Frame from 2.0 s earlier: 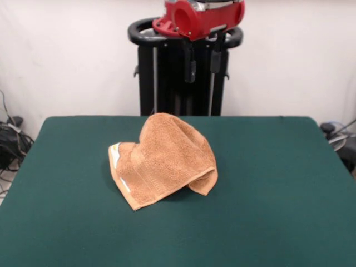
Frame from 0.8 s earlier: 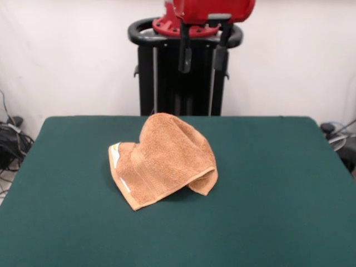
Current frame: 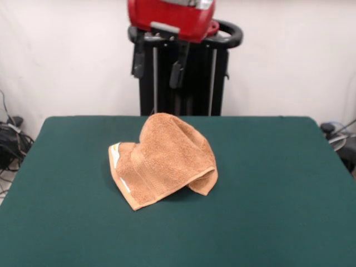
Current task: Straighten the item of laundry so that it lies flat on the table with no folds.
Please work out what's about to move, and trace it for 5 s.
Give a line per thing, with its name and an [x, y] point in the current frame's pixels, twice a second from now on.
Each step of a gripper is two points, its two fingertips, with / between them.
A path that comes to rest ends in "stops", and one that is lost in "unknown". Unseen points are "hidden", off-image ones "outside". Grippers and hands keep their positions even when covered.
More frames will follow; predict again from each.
gripper: [173, 83]/[147, 77] [159, 119]/[135, 113] [166, 142]/[142, 136] [161, 147]/[136, 140] [147, 158]/[124, 151] [149, 167]/[127, 161] [153, 174]/[133, 169] [142, 167]/[123, 161] [138, 154]/[119, 148] [133, 154]/[115, 148] [126, 162]/[107, 156]

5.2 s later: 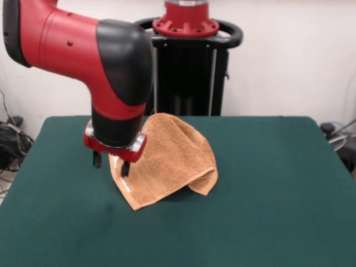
gripper: [124, 171]/[105, 166] [120, 184]/[101, 179] [131, 183]/[112, 178] [148, 185]/[129, 181] [168, 187]/[148, 184] [182, 189]/[163, 185] [185, 177]/[166, 174] [184, 157]/[166, 153] [180, 157]/[163, 154] stops

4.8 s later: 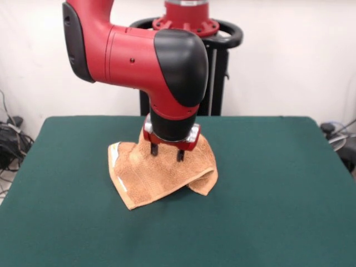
gripper: [178, 158]/[161, 154] [177, 157]/[162, 154] [169, 156]/[169, 156] [170, 156]/[170, 156] [170, 156]/[170, 156] [169, 157]/[169, 157] [169, 161]/[169, 161] [169, 162]/[169, 162] [170, 162]/[170, 162] [168, 159]/[168, 159] [165, 152]/[165, 152]

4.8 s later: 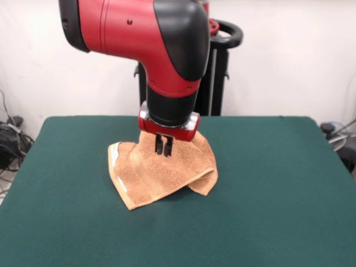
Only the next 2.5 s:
gripper: [166, 153]/[166, 153] [165, 152]/[165, 152] [165, 152]/[165, 152] [172, 154]/[158, 151] [174, 154]/[155, 150] [174, 153]/[154, 149]

